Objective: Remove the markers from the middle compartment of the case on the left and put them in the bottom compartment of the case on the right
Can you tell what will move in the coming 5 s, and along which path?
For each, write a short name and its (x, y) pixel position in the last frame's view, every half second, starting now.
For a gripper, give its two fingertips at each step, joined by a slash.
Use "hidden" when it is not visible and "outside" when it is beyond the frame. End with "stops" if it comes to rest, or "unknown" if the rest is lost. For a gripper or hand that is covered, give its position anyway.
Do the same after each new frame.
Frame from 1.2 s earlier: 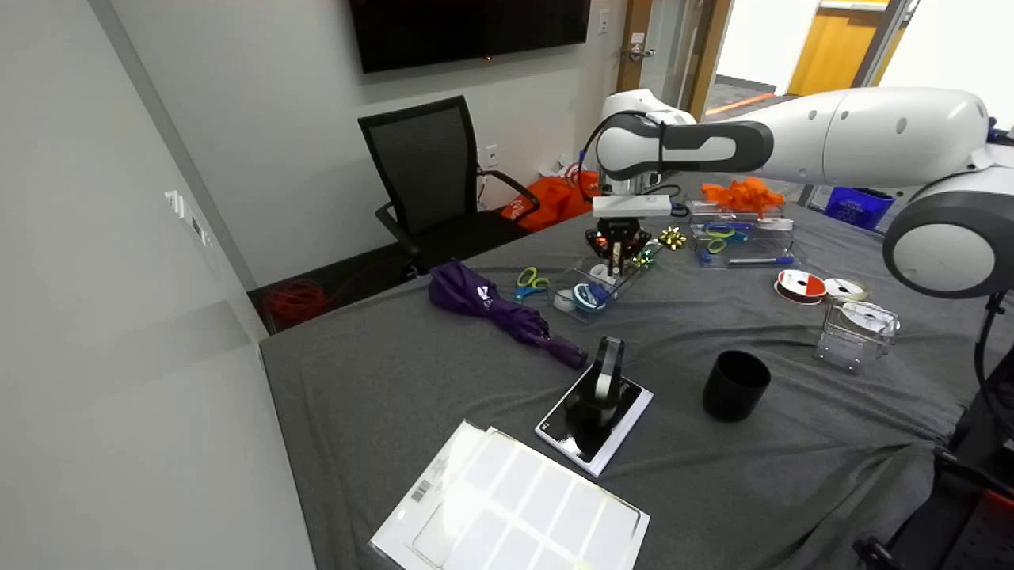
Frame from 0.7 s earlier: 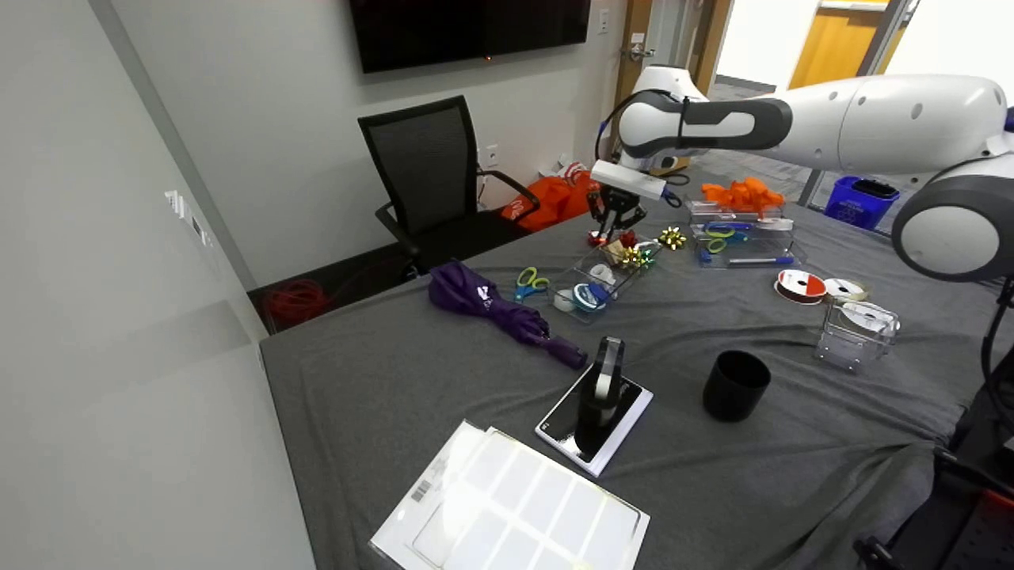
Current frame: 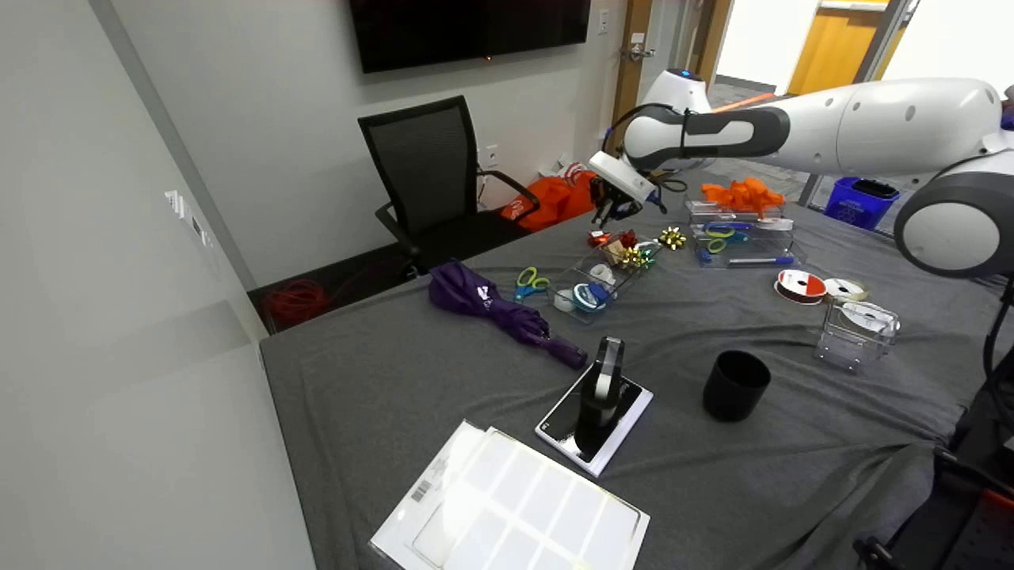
gray marker with blue cap: (604, 223) (605, 217) (616, 224) (621, 232) (637, 234) (660, 234) (683, 234) (709, 239) (717, 242) (720, 237) (730, 242)
gripper: (602, 225)/(597, 221) (600, 222)/(596, 217) (599, 223)/(596, 218) (593, 227)/(592, 223) (596, 228)/(595, 223) (616, 213)/(615, 208) (653, 226)/(652, 222) (686, 237)/(683, 233) (694, 239)/(691, 235) (694, 230)/(692, 226) (710, 224)/(709, 221)

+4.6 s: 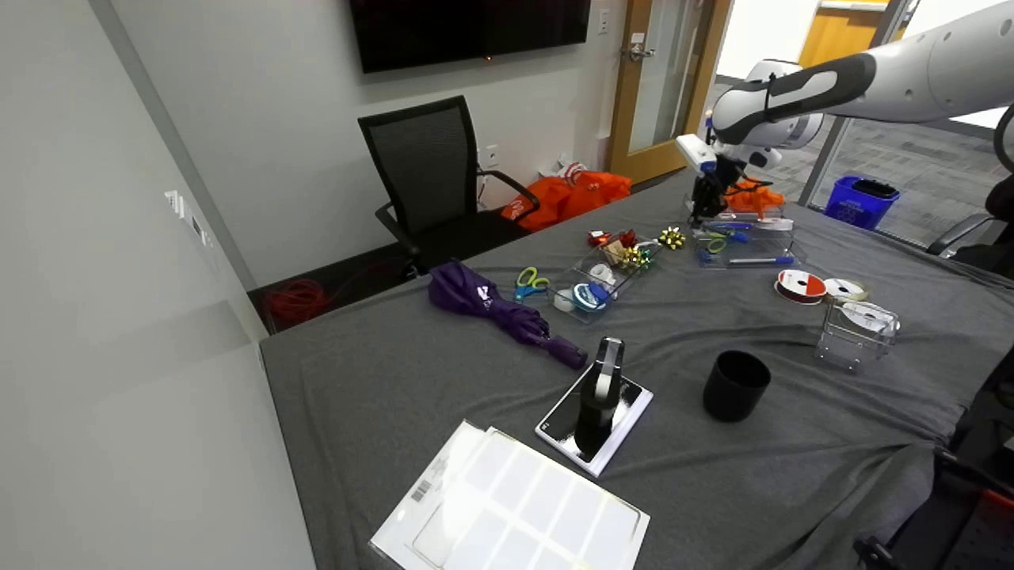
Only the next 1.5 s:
gray marker with blue cap: (721, 236) (732, 243) (743, 250) (751, 255)
gripper: (696, 226)/(694, 223) (713, 226)/(711, 223) (725, 236)/(723, 232) (746, 241)/(734, 230)

